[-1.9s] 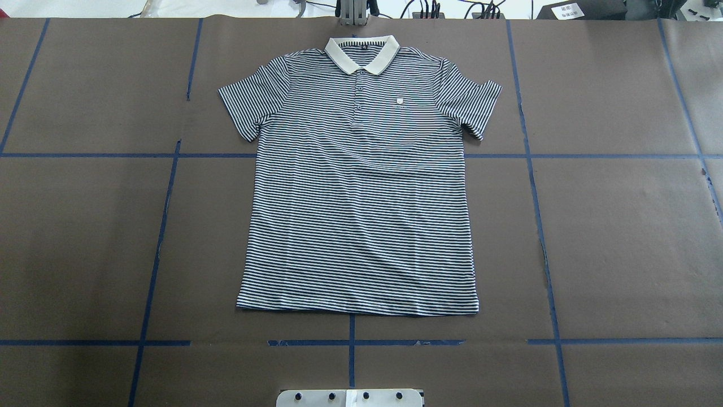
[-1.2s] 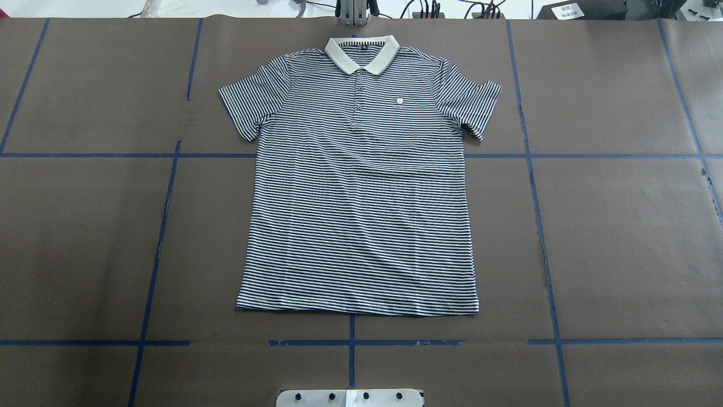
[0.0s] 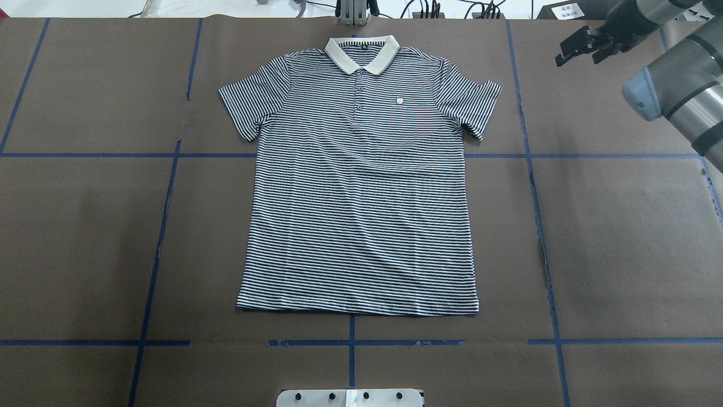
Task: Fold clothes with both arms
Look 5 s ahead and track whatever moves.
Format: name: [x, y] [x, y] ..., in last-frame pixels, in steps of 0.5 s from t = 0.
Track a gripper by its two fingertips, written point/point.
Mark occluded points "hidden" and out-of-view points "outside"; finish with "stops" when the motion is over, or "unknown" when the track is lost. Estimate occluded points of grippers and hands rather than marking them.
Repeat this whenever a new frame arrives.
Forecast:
robot's right gripper: [554, 64]/[588, 61] [491, 74]/[524, 71] [483, 89]/[515, 84] [480, 92]/[507, 89] [482, 94]/[503, 91] [486, 89]/[487, 89] [466, 80]/[466, 80] [415, 84]/[415, 84] [395, 81]/[396, 80] [385, 78]/[409, 73] [383, 64]/[420, 60]

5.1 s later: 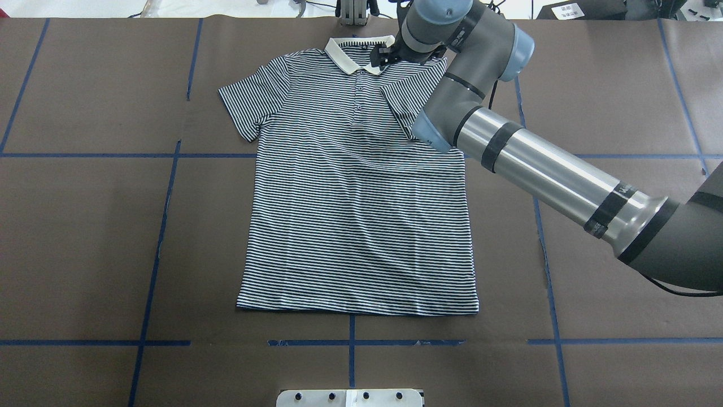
robot's left gripper: outside [48, 53]/[89, 50] [157, 69]/[196, 62] [201, 84]/[237, 77] [200, 88]/[235, 84] [203, 92]/[238, 88] [207, 95]/[239, 92] [212, 95]/[237, 93] [230, 92]/[231, 92] [254, 81]/[254, 81] [306, 103]/[306, 103]
robot's right gripper: [387, 61]/[424, 57] [452, 55]/[494, 54] [499, 68]/[541, 66] [508, 77]/[548, 75] stops

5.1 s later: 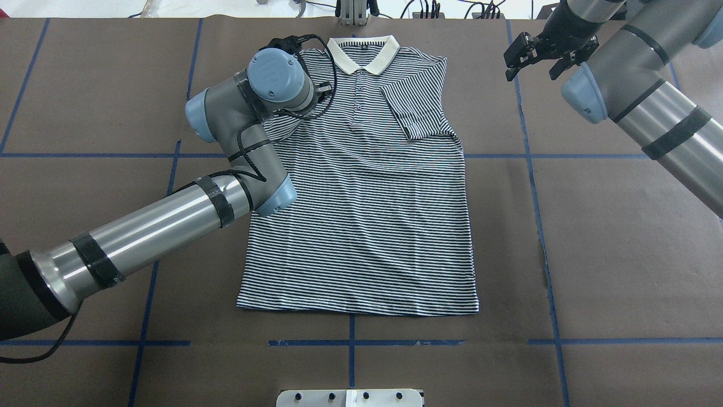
robot's left gripper: [309, 105]/[309, 105] [323, 101]/[323, 101] [317, 96]/[334, 87] [304, 109]/[340, 94] [233, 143]/[276, 139] [204, 157]/[247, 155] [207, 159]/[250, 157] stops
robot's right gripper: [508, 79]/[548, 77] [508, 79]/[548, 78] [508, 79]/[549, 78] [514, 89]/[555, 88] [519, 166]/[561, 170] [488, 262]/[531, 270] [463, 303]/[506, 309] [448, 304]/[491, 310] [450, 299]/[492, 305] [456, 302]/[486, 306] [470, 304]/[471, 304]

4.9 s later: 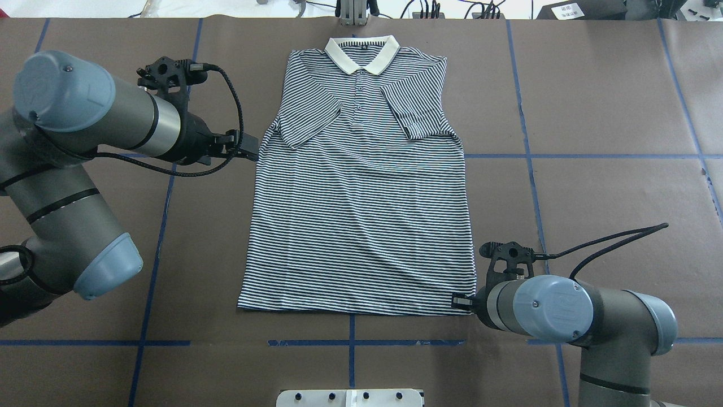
robot's left gripper: [212, 159]/[255, 156] [214, 169]/[258, 164] [207, 244]/[251, 231] [226, 300]/[266, 283] [227, 300]/[263, 285] [224, 302]/[260, 287] [225, 306]/[259, 292] [230, 306]/[262, 293] [237, 303]/[257, 295] [253, 298]/[254, 298] [265, 298]/[266, 297]
robot's right gripper: [467, 304]/[474, 305] [469, 297]/[470, 297] [468, 288]/[469, 288] stops

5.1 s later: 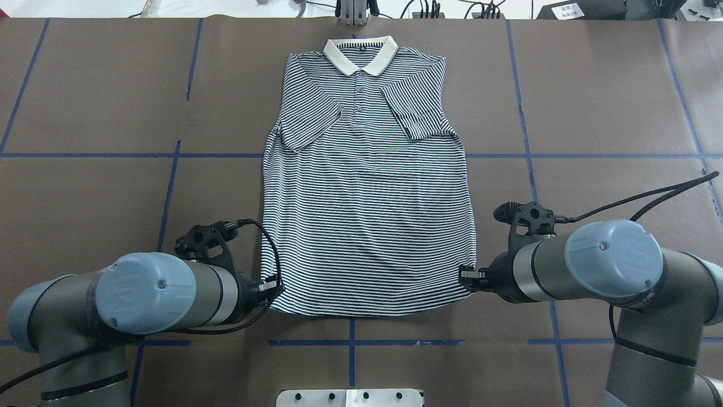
striped polo shirt: [365, 187] [364, 231] [362, 249] [360, 217] [359, 194] [358, 182] [358, 175] stops
robot's left gripper: [266, 298]/[267, 298] [257, 336]/[258, 336] [243, 377]/[244, 377] [238, 293]/[239, 293] [234, 207]/[235, 206] [239, 162]/[240, 161] [240, 136]/[241, 136] [245, 126]/[246, 126] [245, 120]/[246, 120] [251, 117]/[252, 116] [245, 118]/[271, 106]
robot's right gripper: [469, 285]/[470, 285] [488, 321]/[489, 322] [492, 326]/[493, 326] [493, 242]/[494, 242] [472, 177]/[473, 177] [466, 129]/[466, 129] [459, 110]/[460, 110] [452, 104]/[453, 104] [451, 100]/[452, 100] [449, 98]/[450, 98] [439, 101]/[460, 102]

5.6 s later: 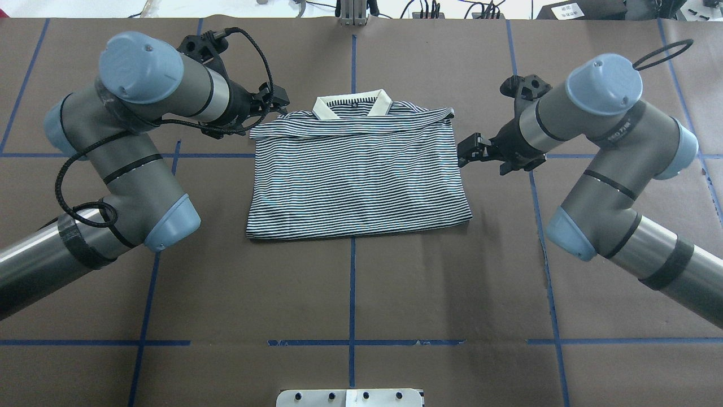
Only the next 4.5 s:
striped polo shirt: [357, 171] [357, 171] [357, 171] [359, 172] [372, 188] [398, 235] [426, 289] stops
robot's left gripper: [244, 130]/[283, 111] [242, 133]/[282, 113] [242, 133]/[282, 113] [242, 134]/[282, 114] [242, 134]/[282, 114] [243, 133]/[283, 114] [250, 142]/[289, 123] [274, 242]/[309, 218] [284, 301]/[317, 277] [284, 300]/[316, 277]
robot's right gripper: [459, 165]/[497, 172] [450, 216]/[488, 224] [441, 217]/[475, 222] [452, 217]/[463, 219] [467, 237]/[468, 237] [492, 345]/[493, 345] [478, 406]/[493, 406] [453, 297]/[496, 306] [450, 263]/[492, 274] [448, 259]/[491, 271]

